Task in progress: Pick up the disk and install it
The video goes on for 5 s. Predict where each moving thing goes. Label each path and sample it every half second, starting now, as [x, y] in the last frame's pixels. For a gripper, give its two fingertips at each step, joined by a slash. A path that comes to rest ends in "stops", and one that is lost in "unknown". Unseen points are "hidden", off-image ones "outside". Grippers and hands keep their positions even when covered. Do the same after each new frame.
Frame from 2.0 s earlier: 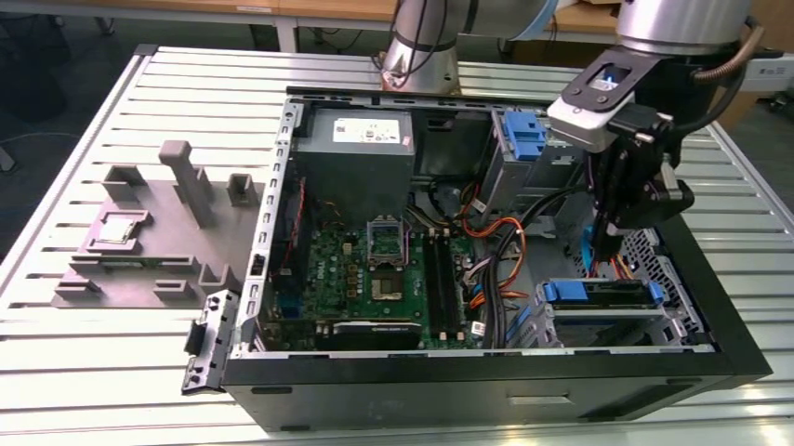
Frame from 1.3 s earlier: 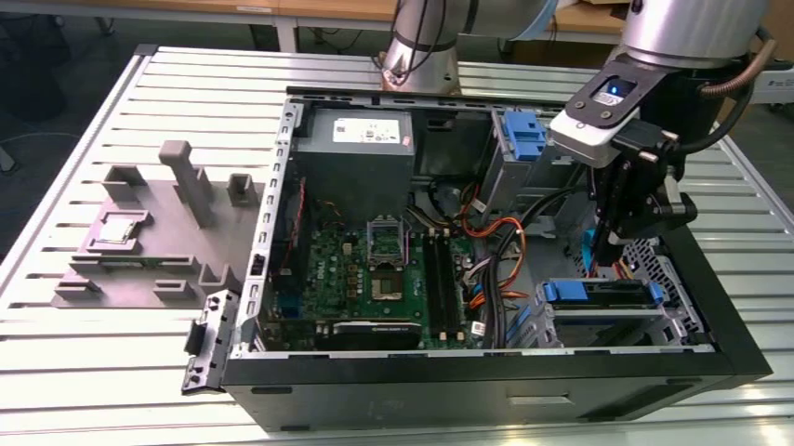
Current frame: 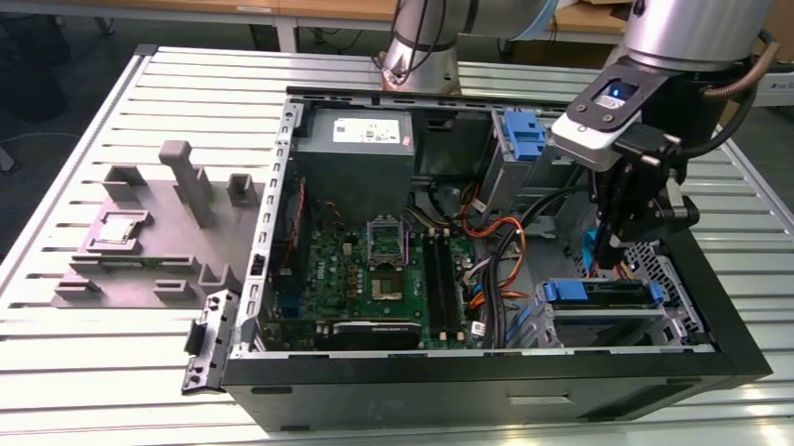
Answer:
black robot gripper: [602, 266]/[609, 268] [605, 274]/[613, 276] [606, 277]/[613, 278] stops

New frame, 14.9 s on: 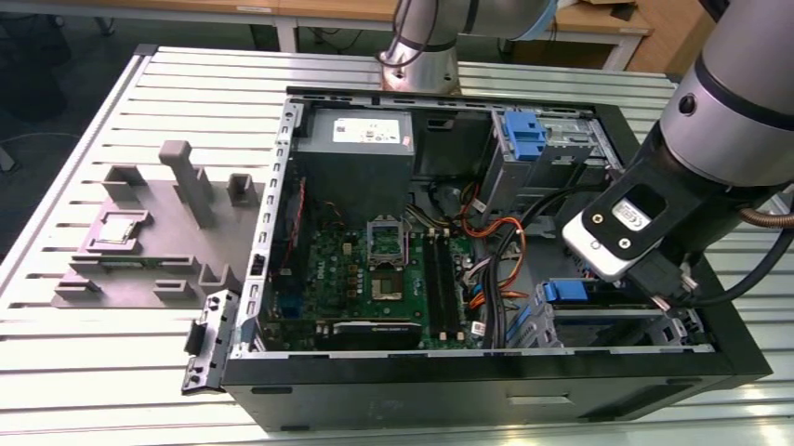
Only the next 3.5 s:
black robot gripper: [600, 296]/[608, 297] [600, 296]/[608, 297] [601, 296]/[608, 297] [602, 296]/[609, 297] [607, 290]/[614, 291] [609, 285]/[617, 286] stops

